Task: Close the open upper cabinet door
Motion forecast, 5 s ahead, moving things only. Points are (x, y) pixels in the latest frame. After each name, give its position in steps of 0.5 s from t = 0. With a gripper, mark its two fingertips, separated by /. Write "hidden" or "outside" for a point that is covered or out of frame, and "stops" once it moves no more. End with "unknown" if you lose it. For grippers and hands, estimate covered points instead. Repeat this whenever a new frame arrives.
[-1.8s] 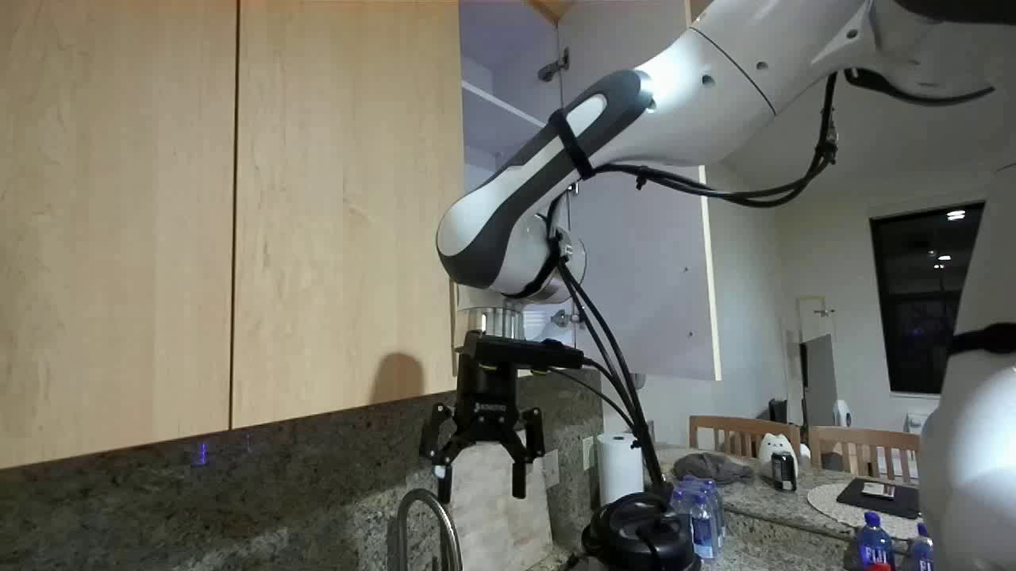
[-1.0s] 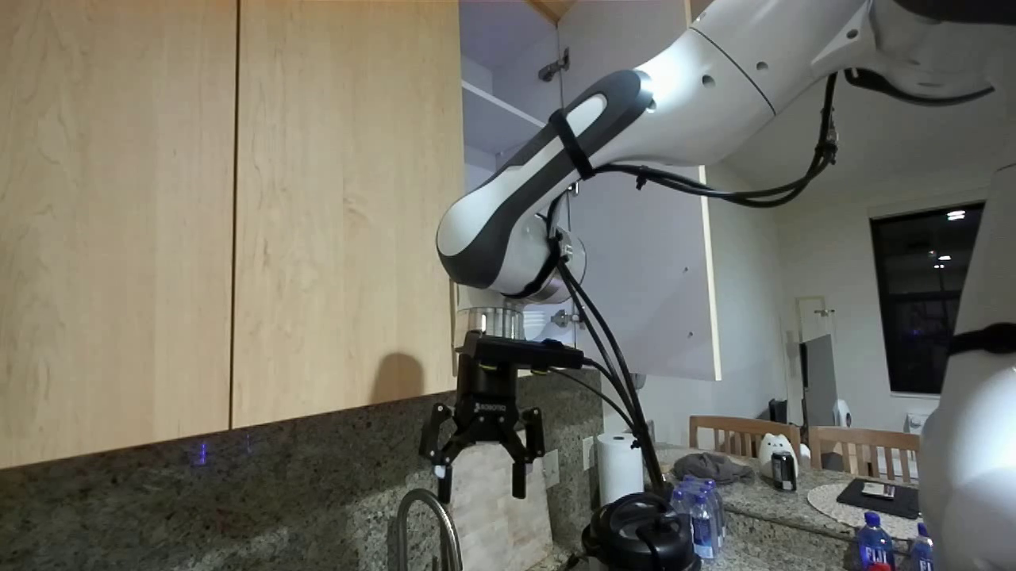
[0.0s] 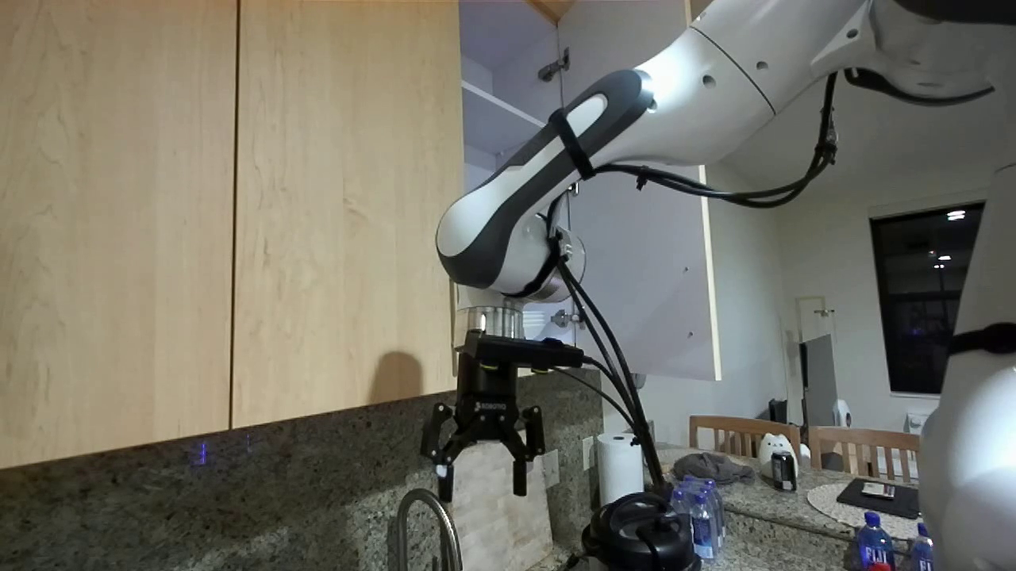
gripper: (518, 494)/(450, 500) (516, 475)/(451, 483) (511, 457)/(447, 462) (521, 445)/(458, 447) (563, 427)/(502, 424) (625, 396)/(564, 386) (638, 385)/(576, 374) (637, 382)/(576, 370) (635, 359)/(576, 344) (639, 340)/(581, 323) (678, 305)/(621, 285)

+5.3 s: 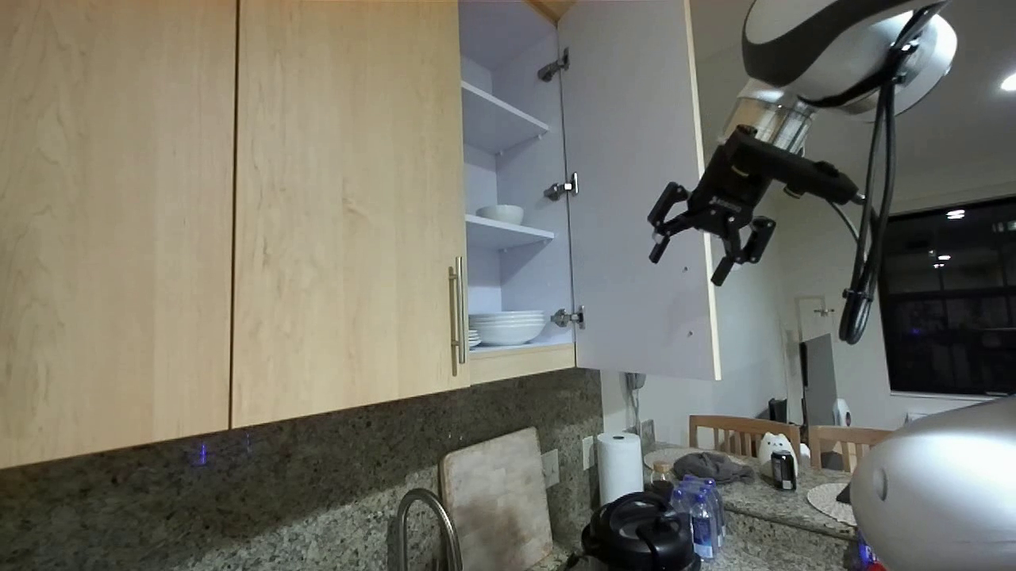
gripper: (715, 284)/(658, 263) (790, 252)/(732, 228) (827, 218)/(768, 196) (824, 215)/(766, 199) (827, 213)/(768, 197) (831, 190)/(772, 182) (817, 175)/(765, 174) (799, 172)/(753, 174) (788, 174)/(743, 175) (758, 177)/(719, 177) (738, 175)/(704, 172)

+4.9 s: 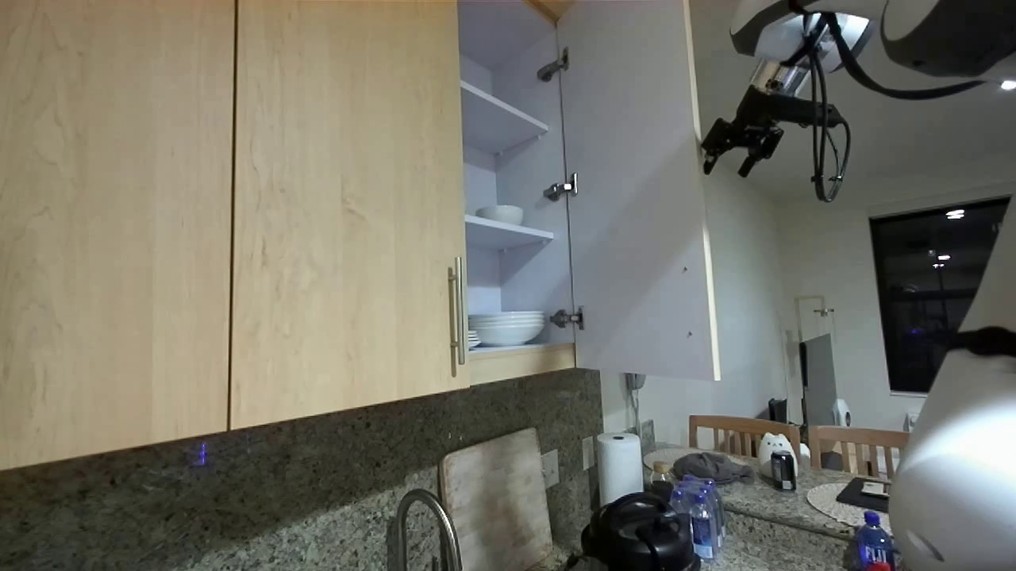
wooden cabinet door: (632, 178) (625, 178) (619, 178) (602, 178) (568, 178) (546, 178) (535, 178) (527, 178) stops
gripper: (740, 176)/(706, 173) (716, 163)/(688, 160) (693, 158)/(670, 154) (657, 152)/(636, 147) (595, 151)/(574, 149) (553, 156)/(532, 157) (542, 165)/(524, 165) (554, 197)/(538, 191) (558, 218)/(538, 207) (567, 218)/(542, 207) (575, 215)/(547, 204)

